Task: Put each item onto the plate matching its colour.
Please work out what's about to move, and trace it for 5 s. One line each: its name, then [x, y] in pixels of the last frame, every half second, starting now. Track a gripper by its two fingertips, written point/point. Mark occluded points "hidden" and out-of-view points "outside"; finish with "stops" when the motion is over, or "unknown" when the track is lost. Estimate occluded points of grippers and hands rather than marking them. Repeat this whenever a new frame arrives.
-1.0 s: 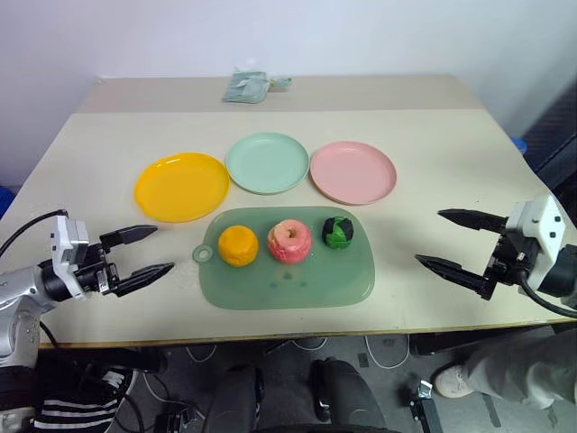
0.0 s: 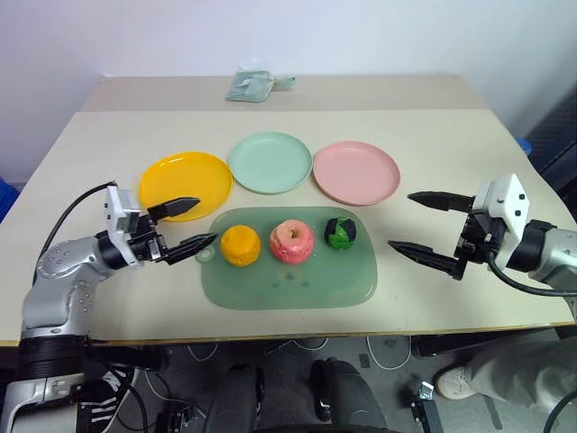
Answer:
yellow round fruit: [241, 245] [241, 245] [244, 246] [207, 202] [180, 177] [176, 184] stops
pink apple: [291, 241] [291, 241] [291, 241] [291, 241] [291, 241] [291, 241] [291, 241] [291, 241] [291, 241] [291, 241] [299, 217]
left gripper: [200, 200]/[218, 235] [222, 217]/[234, 252] [243, 228]/[254, 256] [199, 189]/[223, 205] [171, 160]/[203, 170] [188, 132]/[219, 151] [225, 165]/[245, 193] [219, 189]/[235, 220] [198, 204]/[209, 241] [194, 206]/[206, 242] [199, 200]/[212, 235]
right gripper: [407, 196]/[388, 242] [390, 196]/[372, 245] [386, 194]/[369, 244] [385, 176]/[363, 222] [383, 167]/[358, 211] [380, 170]/[356, 213] [375, 170]/[351, 213] [344, 174]/[324, 221] [282, 199]/[271, 243] [286, 214]/[279, 255] [297, 196]/[288, 228]

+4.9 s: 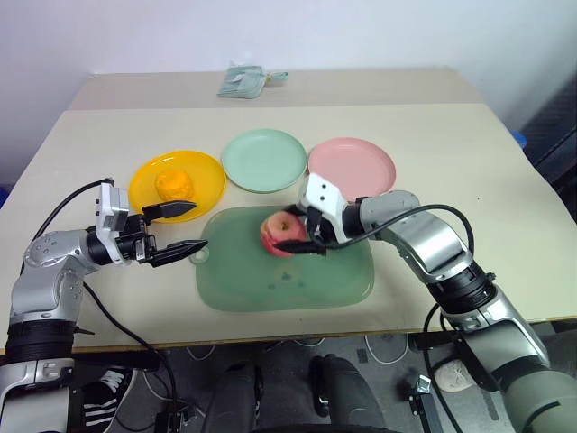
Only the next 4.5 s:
pink apple: [283, 234] [361, 152] [353, 167] [359, 167] [359, 167] [359, 167] hidden [359, 167] hidden [359, 167]
green and black ball: hidden [338, 232] [338, 232] [338, 232] [338, 232] [330, 230] [299, 177] [266, 147] [244, 161] [250, 161]
left gripper: [197, 205]/[208, 241] [208, 182]/[227, 212] [209, 185]/[225, 216] [217, 208]/[224, 251] [220, 209]/[225, 253] [220, 206]/[227, 249] [207, 189]/[224, 222] [189, 183]/[215, 209] [190, 185]/[215, 215] [177, 181]/[194, 215]
right gripper: [280, 210]/[273, 245] [362, 138]/[345, 156] [366, 120]/[335, 141] [325, 198]/[316, 240] [335, 207]/[327, 245] [331, 214]/[322, 240] [301, 166]/[289, 184] [268, 138]/[255, 153] [278, 108]/[250, 136] [353, 178]/[329, 217]

